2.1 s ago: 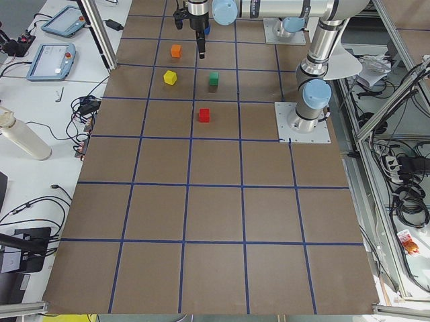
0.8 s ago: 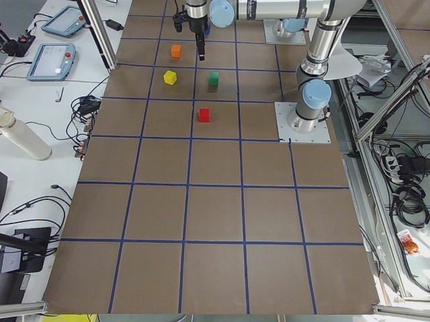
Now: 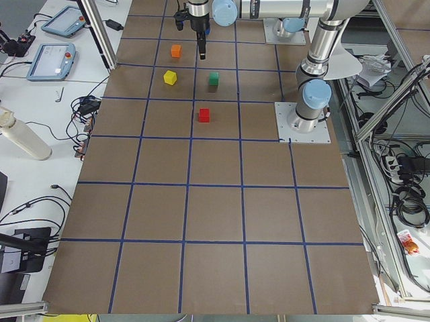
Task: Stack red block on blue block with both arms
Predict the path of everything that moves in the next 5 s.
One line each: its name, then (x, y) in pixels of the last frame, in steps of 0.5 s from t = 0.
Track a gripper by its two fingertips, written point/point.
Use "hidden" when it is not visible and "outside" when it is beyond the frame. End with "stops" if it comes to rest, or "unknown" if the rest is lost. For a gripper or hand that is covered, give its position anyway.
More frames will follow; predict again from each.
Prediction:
red block: (204, 115) (204, 115) (204, 115) (204, 115) (204, 115) (204, 115) (204, 115) (204, 115) (202, 109) (198, 98) (193, 88)
robot's left gripper: (203, 60)/(202, 47) (203, 62)/(201, 50) (203, 65)/(201, 53) (204, 75)/(201, 62) (203, 95)/(201, 82) (203, 109)/(204, 96) (205, 118)/(206, 105) (204, 121)/(205, 107) (203, 122)/(204, 110) (199, 118)/(200, 110) (191, 98)/(192, 90)

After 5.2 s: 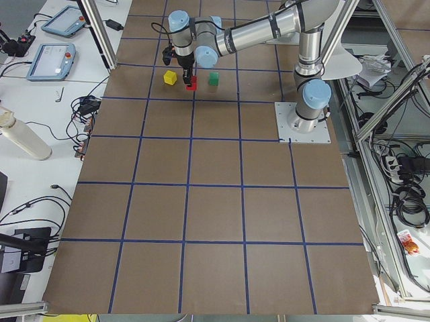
red block: (191, 83) (196, 74) (200, 64) stops
robot's left gripper: (190, 88)/(191, 80) (196, 71)/(197, 63) (201, 65)/(200, 57) (202, 64)/(202, 57) (202, 66)/(202, 59) (201, 65)/(201, 53) (197, 67)/(197, 55) (193, 67)/(194, 56) (191, 71)/(193, 58) (191, 75)/(193, 62) (191, 75)/(193, 62)
robot's right gripper: outside outside outside outside outside outside outside outside (204, 7)/outside (202, 21)/(206, 12) (198, 37)/(204, 27)

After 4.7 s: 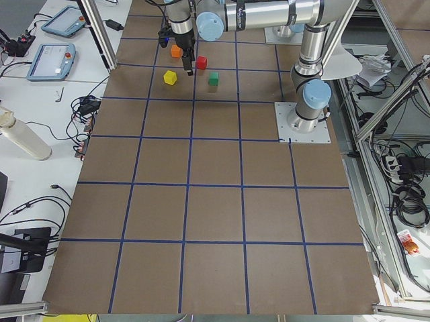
red block: (202, 63) (202, 63) (202, 63) (202, 63) (202, 63) (202, 63) (202, 63) (200, 55) (199, 47) (199, 32) hidden
robot's right gripper: (201, 26)/(205, 17) (197, 41)/(203, 32) (195, 54)/(201, 45) (195, 61)/(202, 52) (196, 66)/(203, 56) (199, 67)/(205, 58) (202, 68)/(207, 60) (202, 66)/(205, 60) (199, 53)/(202, 48) (195, 33)/(198, 27) (195, 22)/(198, 16)

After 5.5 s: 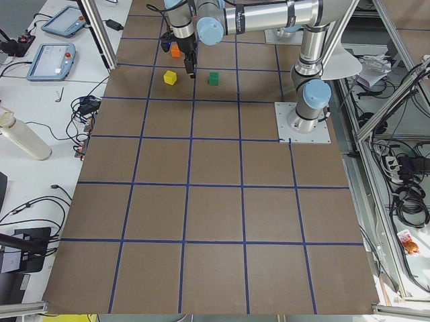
robot's left gripper: (194, 78)/(195, 65) (194, 80)/(195, 67) (194, 80)/(195, 67) (194, 80)/(196, 67) (195, 81)/(196, 68) (195, 81)/(196, 68) (195, 81)/(196, 68) (195, 81)/(196, 68) (195, 80)/(196, 67) (196, 74)/(196, 61) (202, 63)/(201, 51)
robot's right gripper: (195, 16)/(199, 11) (199, 18)/(202, 13) (201, 20)/(204, 15) (201, 21)/(204, 16) (203, 23)/(206, 18) (204, 23)/(206, 18) (205, 24)/(208, 19) (204, 24)/(208, 18) (202, 21)/(207, 12) (197, 8)/outside outside

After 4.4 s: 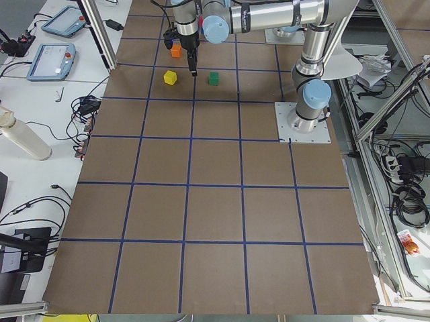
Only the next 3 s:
robot's left gripper: (195, 76)/(195, 63) (201, 65)/(201, 52) (202, 60)/(203, 47) (204, 56)/(205, 44) stops
robot's right gripper: (198, 11)/(202, 2) outside outside stops

